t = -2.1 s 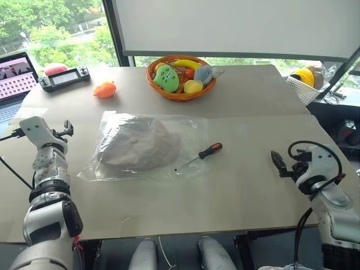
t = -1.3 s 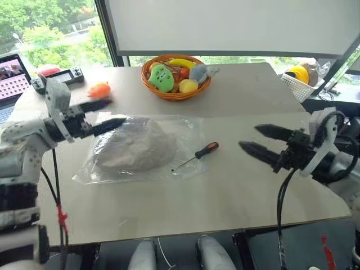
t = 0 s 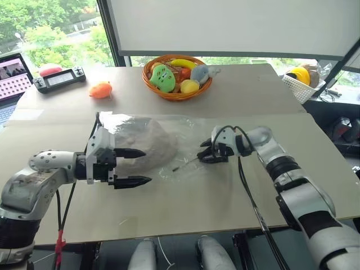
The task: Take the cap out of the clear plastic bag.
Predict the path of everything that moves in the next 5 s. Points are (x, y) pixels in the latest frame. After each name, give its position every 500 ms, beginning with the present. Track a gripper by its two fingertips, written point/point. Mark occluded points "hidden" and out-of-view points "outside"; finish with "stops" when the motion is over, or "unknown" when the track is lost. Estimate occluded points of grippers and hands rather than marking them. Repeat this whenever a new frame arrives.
black and orange screwdriver: (202, 154) (200, 152) (235, 144) (277, 133) (289, 133) (295, 135) (299, 137) (302, 140) (303, 140) (301, 139) (300, 138)
clear plastic bag: (146, 147) (146, 146) (146, 146) (146, 146) (145, 146) (150, 146) (154, 145) (156, 145) (156, 144) (151, 142) (122, 138)
beige cap: (136, 145) (136, 145) (135, 145) (134, 145) (133, 145) (138, 144) (142, 143) (144, 142) (143, 142) (139, 141) (118, 136)
orange plush toy: (101, 90) (101, 90) (98, 90) (96, 91) (94, 91) (102, 91) (108, 90) (110, 89) (111, 88) (110, 89) (107, 89)
left gripper: (146, 154)/(152, 179) (147, 154)/(152, 178) (149, 153)/(155, 179) (151, 153)/(157, 179) (158, 159)/(164, 185) (171, 161)/(180, 188) (180, 160)/(190, 185) (191, 162)/(200, 186) (193, 164)/(196, 174) (190, 165)/(188, 168) (128, 173)/(129, 175)
right gripper: (198, 158)/(200, 146) (199, 156)/(200, 151) (230, 148)/(232, 141) (267, 136)/(271, 129) (270, 122)/(287, 116) (239, 156)/(253, 141) (220, 195)/(230, 171) (222, 199)/(233, 174) (220, 197)/(233, 172) (217, 195)/(230, 170) (213, 191)/(223, 166)

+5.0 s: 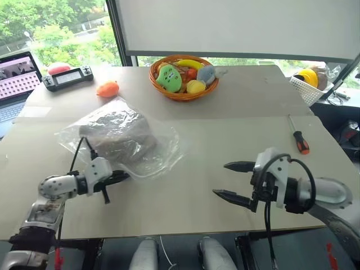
clear plastic bag: (122, 138) (113, 124) (115, 124) (113, 124) (111, 123) stops
beige cap: (118, 136) (110, 122) (110, 122) (109, 122) stops
left gripper: (128, 173)/(129, 175) (107, 147)/(109, 150) (107, 144)/(110, 153) (94, 117)/(105, 135) (92, 96)/(106, 113) (125, 126)/(136, 145) (121, 134)/(130, 151) (110, 145)/(114, 147) (117, 138)/(120, 142) (126, 131)/(130, 138) (127, 131)/(138, 145)
right gripper: (213, 191)/(223, 166) (204, 186)/(214, 161) (201, 183)/(211, 159) (201, 182)/(211, 159) (200, 181)/(209, 158) (199, 180)/(208, 157) (199, 179)/(208, 156) (199, 178)/(208, 156) (197, 178)/(207, 156) (195, 178)/(205, 156) (192, 178)/(203, 156)

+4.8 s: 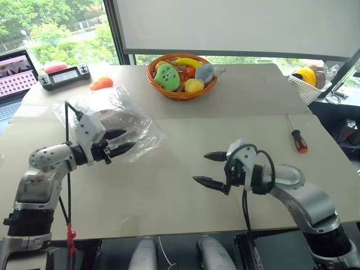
black and orange screwdriver: (298, 138) (298, 138) (298, 138) (298, 138) (298, 138) (298, 138) (295, 136) (292, 134) stops
clear plastic bag: (109, 124) (109, 123) (109, 123) (110, 120) (109, 115) (112, 111) (118, 113) (136, 118) (137, 117) stops
beige cap: (107, 121) (107, 121) (108, 121) (109, 119) (108, 116) (110, 113) (117, 113) (128, 115) (132, 115) stops
orange plush toy: (102, 84) (102, 84) (102, 84) (103, 83) (102, 82) (102, 81) hidden (91, 84) stops
left gripper: (127, 131)/(136, 143) (128, 131)/(141, 148) (114, 128)/(129, 150) (103, 116)/(116, 136) (107, 106)/(114, 115) (118, 95)/(120, 97) (124, 90)/(125, 92) (146, 97)/(148, 99) (154, 101)/(155, 103) (163, 101)/(164, 103) (167, 102)/(168, 104)
right gripper: (192, 178)/(203, 156) (192, 179)/(203, 157) (192, 179)/(203, 158) (188, 174)/(199, 154) (177, 165)/(188, 143) (163, 163)/(174, 140) (130, 127)/(144, 106) (135, 125)/(146, 110) (141, 124)/(149, 113) (141, 120)/(147, 113) (145, 118)/(148, 115)

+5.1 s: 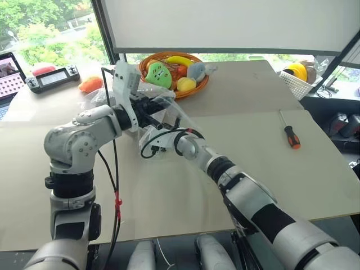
black and orange screwdriver: (291, 134) (289, 133) (292, 134) (295, 136) (298, 137) hidden (299, 138) (300, 138) (303, 140) (300, 139) (299, 138)
clear plastic bag: (139, 115) (140, 124) (142, 132) (148, 136) (156, 138) (159, 137) (170, 147) (167, 150) stops
beige cap: (132, 113) (138, 123) (150, 133) (170, 143) (191, 146) (209, 141) (246, 56) (241, 62) (204, 139) (209, 142) (208, 142)
orange plush toy: (91, 84) (90, 85) (93, 85) (97, 84) (100, 83) (101, 83) (101, 83) (102, 82) (105, 81) (103, 83) (102, 83)
left gripper: (168, 102)/(169, 105) (170, 109)/(171, 111) (171, 118)/(171, 120) (172, 123)/(172, 125) (175, 123)/(175, 125) (176, 124)/(176, 126) (170, 147)/(171, 149) (169, 161)/(169, 164) (166, 160)/(166, 164) (165, 156)/(164, 171) (150, 149)/(152, 172)
right gripper: (146, 118)/(148, 116) (153, 131)/(154, 128) (167, 140)/(168, 138) (183, 149)/(184, 147) (203, 145)/(204, 143) (222, 132)/(224, 128) (284, 24)/(286, 17) (257, 42)/(259, 38) (204, 153)/(206, 149) (203, 175)/(212, 163) (216, 173)/(233, 159)

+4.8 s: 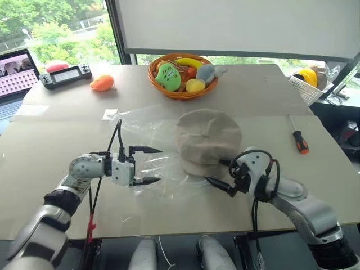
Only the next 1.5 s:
left gripper: (163, 151)/(161, 179) (131, 146)/(138, 162) (98, 140)/(115, 146) (78, 137)/(100, 136)
right gripper: (205, 178)/(219, 161) (234, 165)/(253, 155) (263, 153)/(287, 150) (281, 145)/(309, 145)

